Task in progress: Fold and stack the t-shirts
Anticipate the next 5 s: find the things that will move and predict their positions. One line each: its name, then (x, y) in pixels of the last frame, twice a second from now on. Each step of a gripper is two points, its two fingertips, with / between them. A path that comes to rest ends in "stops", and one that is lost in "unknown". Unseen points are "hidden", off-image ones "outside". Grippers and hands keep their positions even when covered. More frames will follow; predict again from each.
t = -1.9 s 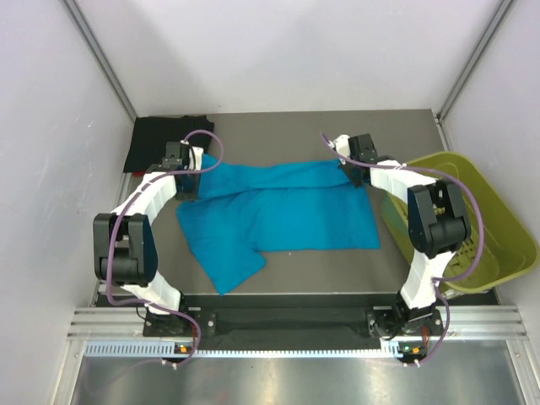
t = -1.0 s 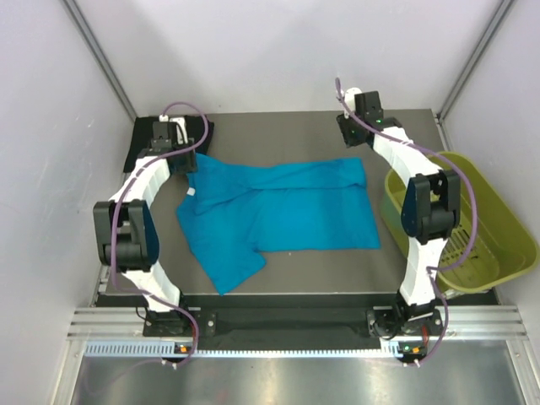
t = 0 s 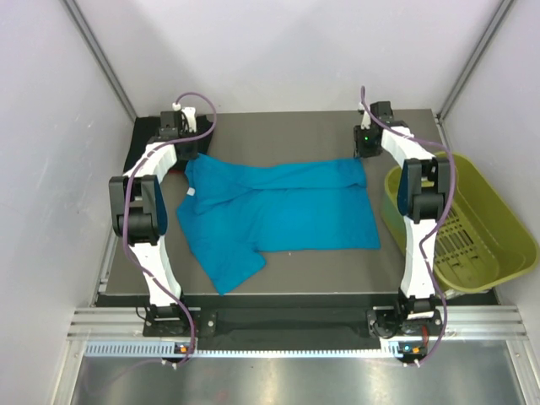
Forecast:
robot's left gripper: (194, 155)/(196, 155) (191, 155)/(191, 155) (183, 156)/(183, 156) (181, 156)/(181, 156) (171, 149)/(181, 147) (190, 151)/(202, 150) (178, 163)/(190, 161) (167, 178)/(179, 173) (172, 182)/(184, 176) (202, 182)/(211, 178) (226, 178)/(235, 177)
robot's right gripper: (355, 158)/(362, 157) (357, 159)/(357, 159) (359, 157)/(359, 157) (360, 156)/(360, 156) (364, 150)/(368, 150) (352, 168)/(352, 168) (354, 176)/(355, 176) (352, 184)/(353, 183) (347, 179)/(351, 178) (289, 176)/(295, 175) (296, 172)/(302, 171)

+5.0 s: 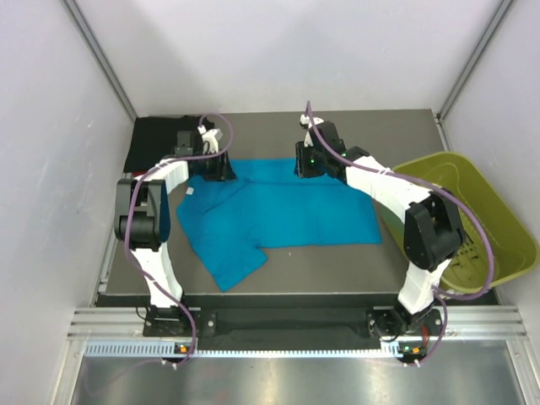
robot's left gripper: (227, 178)/(236, 178) (234, 184)/(241, 185) (230, 186)/(239, 187) (187, 198)/(196, 193) (190, 198)/(197, 192) (199, 206)/(206, 200) (203, 208)/(209, 203) (199, 209)/(205, 204) (204, 208)/(204, 208) (207, 207)/(207, 207) (207, 215)/(207, 215)
robot's right gripper: (296, 172)/(302, 171) (301, 171)/(307, 170) (298, 172)/(305, 171) (259, 189)/(265, 189) (239, 194)/(246, 194) (245, 197)/(252, 196) (247, 196)/(251, 196) (247, 196)/(251, 196) (247, 196)/(251, 196) (253, 193)/(253, 193) (257, 193)/(257, 193)

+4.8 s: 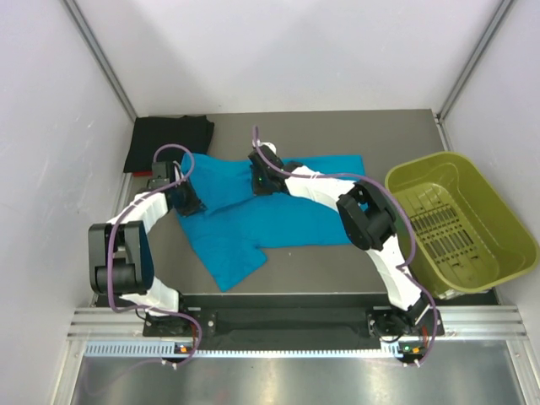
robot's left gripper: (206, 208)/(206, 208) (212, 223)/(213, 222) (183, 187)/(193, 180) (178, 162)/(190, 159) (185, 168)/(185, 168) (180, 161)/(181, 161) (170, 162)/(181, 160) (160, 177)/(170, 170) (153, 201)/(158, 192) (157, 202)/(162, 192) (157, 201)/(163, 192)
robot's right gripper: (255, 192)/(255, 192) (261, 198)/(261, 198) (265, 195)/(269, 195) (283, 171)/(287, 171) (306, 174)/(309, 174) (324, 174)/(327, 174) (322, 174)/(327, 174) (284, 218)/(292, 213) (234, 275)/(238, 260) (225, 286)/(227, 272) (226, 273)/(226, 273)

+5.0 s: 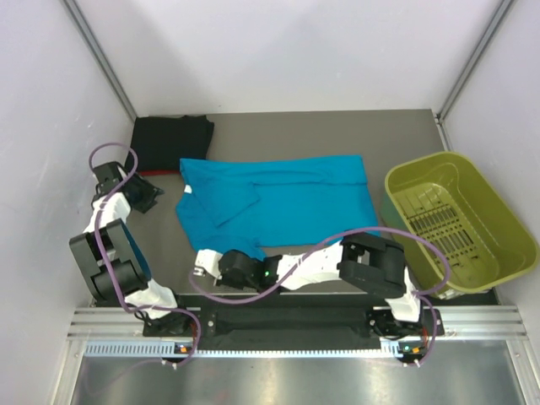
teal t-shirt: (268, 210) (272, 206) (274, 204) (274, 204) (274, 204) (274, 203) (274, 200) (274, 197) stops
robot's left gripper: (157, 201)/(164, 192) (183, 210)/(190, 203) (215, 218)/(224, 214) (226, 222)/(237, 217) (234, 222)/(234, 222) (227, 212)/(227, 212) (214, 200)/(214, 200) (210, 191)/(210, 191) (203, 188)/(203, 188) (207, 187)/(207, 187) (208, 186)/(208, 186)
robot's right gripper: (226, 271)/(226, 271) (230, 218)/(230, 218) (246, 211)/(250, 208) (247, 245)/(252, 240) (240, 257)/(245, 250) (247, 241)/(247, 241) (248, 201)/(248, 201) (253, 194)/(255, 193) (310, 209)/(315, 203) (351, 225)/(354, 219) (362, 233)/(365, 227)

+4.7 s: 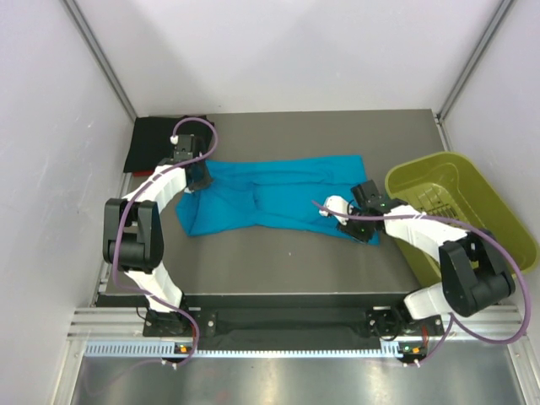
robot's left gripper: (207, 186)/(207, 186) (208, 185)/(208, 185) (207, 180)/(207, 180) (206, 181)/(206, 181) (203, 178)/(203, 178) (195, 178)/(195, 178) (191, 171)/(191, 171) (189, 173)/(189, 173) (189, 171)/(189, 171) (188, 171)/(188, 171) (182, 168)/(193, 165)
robot's right gripper: (356, 238)/(359, 232) (365, 234)/(369, 225) (361, 231)/(364, 223) (361, 239)/(363, 232) (367, 234)/(367, 233) (362, 215)/(362, 215) (364, 200)/(364, 200) (360, 192)/(360, 192) (358, 179)/(358, 179) (355, 178)/(355, 177) (350, 165)/(360, 151)

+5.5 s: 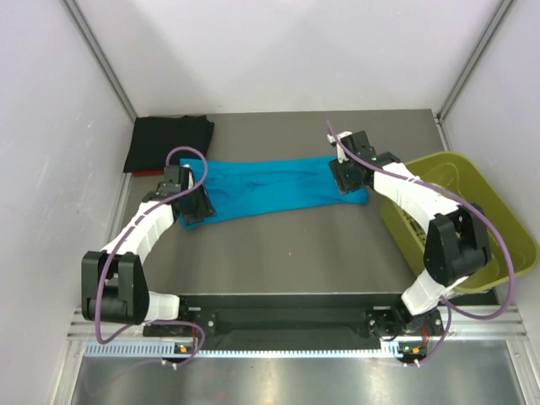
teal t-shirt: (269, 186) (269, 186) (269, 186) (269, 186) (269, 186) (269, 187) (270, 190) (269, 194) (269, 195) (270, 198) (270, 201)
robot's left gripper: (204, 219)/(215, 214) (195, 225)/(208, 218) (191, 227)/(200, 222) (188, 225)/(188, 225) (186, 225)/(197, 219) (190, 232)/(199, 228) (178, 225)/(178, 225) (170, 225)/(179, 219) (181, 229)/(191, 221) (182, 226)/(182, 226) (163, 231)/(163, 231)
robot's right gripper: (343, 189)/(356, 183) (338, 199)/(351, 193) (338, 203)/(352, 196) (345, 213)/(358, 205) (347, 213)/(355, 202) (346, 202)/(348, 196) (347, 210)/(347, 210) (343, 229)/(343, 229) (346, 229)/(346, 229) (348, 229)/(348, 229) (346, 238)/(346, 238)

